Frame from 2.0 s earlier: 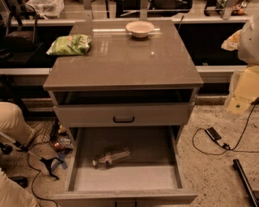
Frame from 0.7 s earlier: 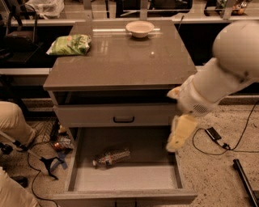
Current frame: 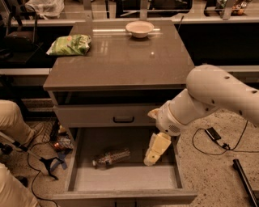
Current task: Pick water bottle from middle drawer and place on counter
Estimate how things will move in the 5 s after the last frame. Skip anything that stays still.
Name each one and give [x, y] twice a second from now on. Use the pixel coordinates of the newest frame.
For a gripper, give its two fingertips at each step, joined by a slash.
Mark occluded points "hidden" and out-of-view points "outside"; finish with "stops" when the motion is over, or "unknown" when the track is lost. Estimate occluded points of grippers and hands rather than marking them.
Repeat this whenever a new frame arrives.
clear plastic water bottle: [112, 158] [112, 158] [112, 158] [112, 158] [112, 158] [112, 158] [112, 158] [112, 158] [112, 158] [112, 161] [111, 163]
robot gripper: [147, 164]/[149, 114] [140, 171]/[142, 123] [134, 177]/[136, 133] [128, 181]/[132, 138] [127, 179]/[132, 136] [124, 177]/[128, 137] [118, 176]/[122, 137] [113, 178]/[116, 141] [108, 181]/[111, 145] [110, 176]/[112, 150] [112, 172]/[114, 156]

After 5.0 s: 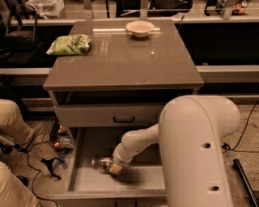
clear plastic water bottle: [111, 163] [113, 157] [121, 146] [127, 144] [138, 130] [150, 111] [155, 98] [159, 89] [165, 69] [157, 59] [145, 55]
robot gripper: [112, 172]/[114, 156] [114, 165]/[114, 149] [121, 154]/[120, 137] [126, 153]/[125, 136] [138, 138]/[137, 120] [151, 120]/[149, 100] [157, 108]/[154, 88] [159, 99]/[157, 79] [166, 79]/[162, 59] [157, 68]/[155, 49] [144, 63]/[144, 45]

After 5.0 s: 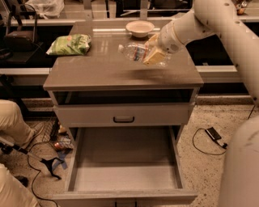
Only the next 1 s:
clear plastic water bottle: [145, 55] [140, 56] [140, 61]
robot gripper: [144, 63]/[144, 45] [139, 64]/[139, 44] [136, 70]/[136, 42]

